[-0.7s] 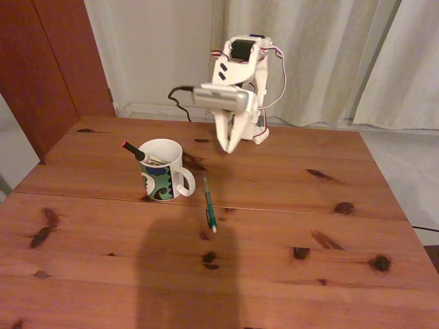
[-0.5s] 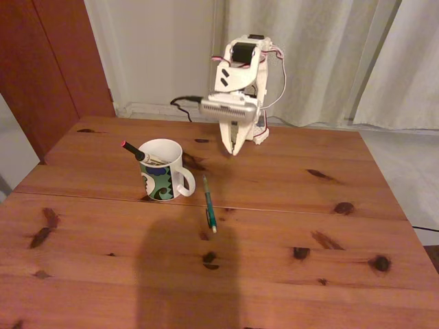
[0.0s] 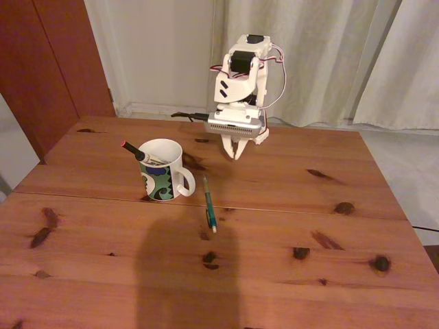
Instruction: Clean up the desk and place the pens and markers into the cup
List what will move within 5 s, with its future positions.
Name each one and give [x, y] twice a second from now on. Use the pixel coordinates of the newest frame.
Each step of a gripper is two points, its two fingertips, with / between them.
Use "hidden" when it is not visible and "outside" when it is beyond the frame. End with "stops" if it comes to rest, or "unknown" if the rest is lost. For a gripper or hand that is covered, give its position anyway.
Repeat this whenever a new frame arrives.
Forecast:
green pen: [210, 205] [210, 205] [210, 205] [210, 205] [210, 205] [210, 205] [205, 206] [199, 206] [193, 198] [183, 164] [165, 144]
gripper: [234, 163]/[234, 163] [231, 182]/[217, 179] [230, 189]/[216, 186] [228, 192]/[214, 189] [219, 191]/[206, 187] [214, 190]/[201, 186] [214, 193]/[205, 190] [213, 193]/[211, 192] [207, 191]/[204, 190] [201, 166]/[199, 165] [184, 159]/[181, 158]

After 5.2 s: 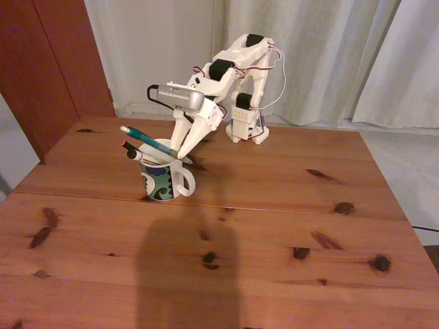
green pen: [156, 145] [158, 123] [147, 118] [140, 125] [136, 133] [139, 143] [145, 154] [150, 164] stops
gripper: [177, 158]/[175, 158] [176, 140]/[174, 139] [162, 130]/[161, 129] [155, 141]/[154, 140] [153, 147]/[152, 146] [153, 148]/[149, 145] [202, 151]/[202, 151] [248, 158]/[248, 158] [254, 164]/[253, 164] [256, 164]/[256, 164] [258, 164]/[258, 164]

